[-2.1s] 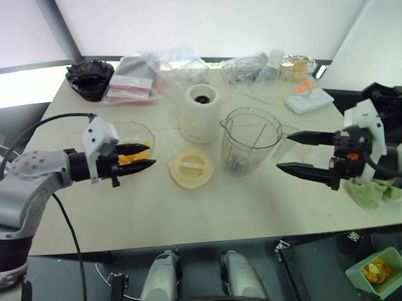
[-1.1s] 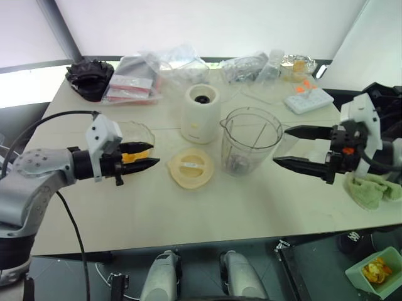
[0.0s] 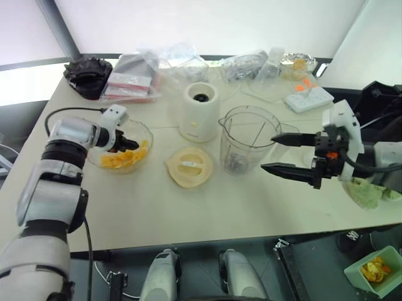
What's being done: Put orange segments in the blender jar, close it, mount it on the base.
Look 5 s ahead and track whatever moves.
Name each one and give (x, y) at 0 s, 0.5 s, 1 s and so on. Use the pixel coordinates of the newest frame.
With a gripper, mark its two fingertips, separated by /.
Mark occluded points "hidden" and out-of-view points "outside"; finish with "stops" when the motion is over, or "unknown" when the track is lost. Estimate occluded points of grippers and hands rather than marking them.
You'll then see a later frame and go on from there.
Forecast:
left gripper: (136, 144)/(139, 147) (144, 149)/(147, 152) (149, 148)/(148, 153) (153, 151)/(149, 156) (152, 150)/(148, 156) (150, 148)/(150, 152) (144, 138)/(146, 142) (140, 130)/(143, 132) (140, 128)/(143, 131) (144, 138)/(145, 142) (147, 141)/(145, 152)
right gripper: (270, 139)/(261, 166) (269, 140)/(259, 167) (268, 142)/(258, 170) (268, 139)/(257, 167) (269, 136)/(256, 162) (271, 132)/(257, 158) (269, 131)/(255, 157) (267, 131)/(252, 157) (265, 131)/(251, 157) (263, 131)/(249, 157) (261, 132)/(248, 159)

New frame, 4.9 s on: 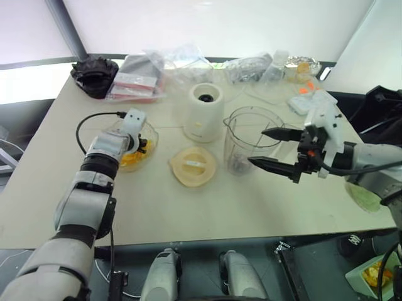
orange segment: (144, 147) (144, 147) (143, 149) (142, 150) (142, 150) (142, 149) (144, 145) (145, 139) (141, 125) (148, 85) (227, 49)
left gripper: (147, 141)/(146, 152) (145, 142)/(144, 152) (141, 145)/(141, 154) (138, 143)/(136, 152) (141, 144)/(134, 151) (146, 149)/(141, 154) (146, 148)/(147, 155) (145, 143)/(150, 151) (144, 127)/(145, 130) (153, 91)/(155, 94) (229, 57)/(232, 61)
right gripper: (261, 132)/(247, 159) (262, 132)/(248, 158) (262, 132)/(248, 158) (261, 131)/(248, 157) (259, 131)/(246, 157) (259, 131)/(245, 157) (259, 130)/(245, 156) (258, 130)/(244, 156) (258, 130)/(244, 156) (259, 125)/(245, 152) (283, 134)/(258, 156)

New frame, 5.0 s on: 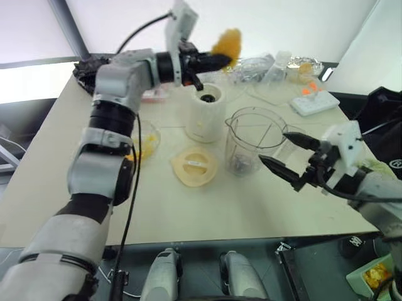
orange segment: (227, 49) (255, 105) (246, 130) (236, 154) (237, 154) (240, 154) (239, 152) (236, 152) (234, 152) (232, 152) (229, 151)
clear blender jar: (254, 140) (253, 140) (253, 140) (253, 140) (252, 143) (254, 145) (253, 141) (251, 140) (249, 139) (247, 139) (243, 138)
translucent measuring cup: (334, 154) (334, 154) (334, 154) (334, 154) (334, 154) (336, 156) (335, 155) (334, 153) (332, 152) (329, 150) (326, 148)
left gripper: (229, 57)/(232, 61) (252, 109)/(256, 113) (242, 102)/(251, 111) (233, 87)/(247, 102) (215, 115)/(227, 134) (217, 118)/(231, 138) (214, 111)/(229, 129) (207, 116)/(222, 133) (200, 121)/(214, 136) (194, 126)/(207, 140) (185, 138)/(198, 151)
right gripper: (283, 134)/(258, 156) (313, 144)/(279, 161) (329, 149)/(291, 161) (345, 152)/(304, 162) (376, 160)/(339, 160) (386, 154)/(357, 155) (381, 157)/(354, 159) (377, 157)/(352, 161) (372, 157)/(350, 162) (370, 154)/(349, 161) (367, 150)/(347, 158)

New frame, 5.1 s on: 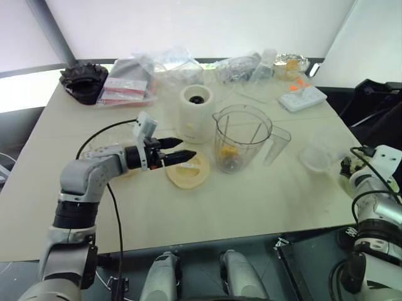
translucent measuring cup: (325, 147) (330, 149) (332, 144) (335, 135) (341, 107) (326, 92) (306, 98) (295, 96) (290, 97) (291, 99) (290, 100)
left gripper: (183, 140)/(197, 153) (186, 149)/(198, 165) (188, 152)/(198, 170) (192, 156)/(200, 176) (195, 151)/(204, 172) (195, 149)/(206, 170) (196, 149)/(206, 169) (197, 148)/(208, 169) (198, 145)/(209, 167) (198, 142)/(210, 164) (199, 142)/(211, 165)
right gripper: (366, 149)/(346, 157) (358, 142)/(350, 148) (360, 139)/(353, 144) (363, 137)/(356, 142) (379, 103)/(372, 109) (365, 77)/(359, 85) (339, 77)/(334, 85) (326, 73)/(321, 81) (322, 71)/(317, 79) stops

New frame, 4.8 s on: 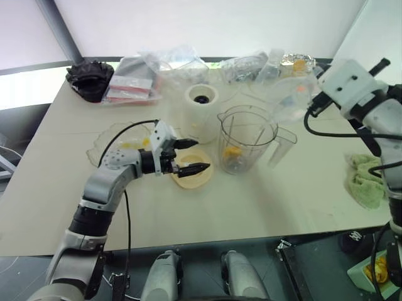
clear blender jar: (247, 139) (247, 139) (246, 139) (245, 139) (243, 139) (240, 138) (241, 138) (241, 138) (239, 138) (244, 138) (249, 139)
translucent measuring cup: (291, 100) (290, 100) (307, 115) (325, 129) (330, 141) (329, 145) (327, 144) (328, 143) (326, 143) (331, 145) (336, 148)
left gripper: (198, 142)/(210, 164) (200, 142)/(212, 165) (200, 142)/(212, 164) (201, 142)/(213, 164) (200, 142)/(213, 164) (199, 143)/(211, 165) (199, 143)/(211, 165) (201, 144)/(213, 166) (195, 144)/(207, 166) (190, 144)/(199, 164) (195, 150)/(200, 166)
right gripper: (320, 73)/(315, 82) (320, 75)/(315, 83) (337, 99)/(331, 107) (353, 124)/(346, 130) (358, 137)/(351, 144) (358, 142)/(351, 148) (362, 148)/(343, 152) (369, 156)/(345, 158) (341, 175)/(312, 169) (315, 173)/(286, 176) (306, 174)/(278, 183)

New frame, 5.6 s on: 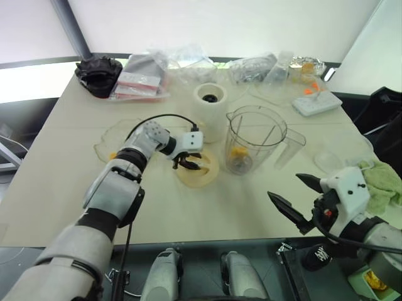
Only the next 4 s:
orange segment: (239, 152) (237, 152) (237, 152) (237, 152) (235, 152) (229, 152) (211, 156) (206, 160) (202, 165)
clear blender jar: (255, 139) (254, 139) (253, 140) (252, 140) (251, 139) (244, 140) (224, 143) (219, 148) (214, 152)
translucent measuring cup: (342, 152) (340, 152) (340, 153) (339, 152) (337, 150) (334, 149) stops
cream blender lid: (197, 167) (196, 168) (193, 168) (190, 163) (189, 156) (184, 129) (190, 89) (204, 109) (217, 130)
left gripper: (202, 157)/(201, 169) (201, 161)/(202, 172) (198, 160)/(200, 168) (194, 155)/(196, 163) (192, 148)/(195, 156) (186, 120)/(190, 129) (193, 76)/(197, 88) (209, 98)/(211, 110) (224, 119)/(224, 131)
right gripper: (296, 174)/(268, 192) (299, 170)/(270, 186) (301, 161)/(271, 170) (298, 156)/(271, 157) (292, 148)/(273, 150) (278, 140)/(270, 145) (260, 140)/(252, 145) (255, 143)/(248, 148) (251, 145)/(244, 150)

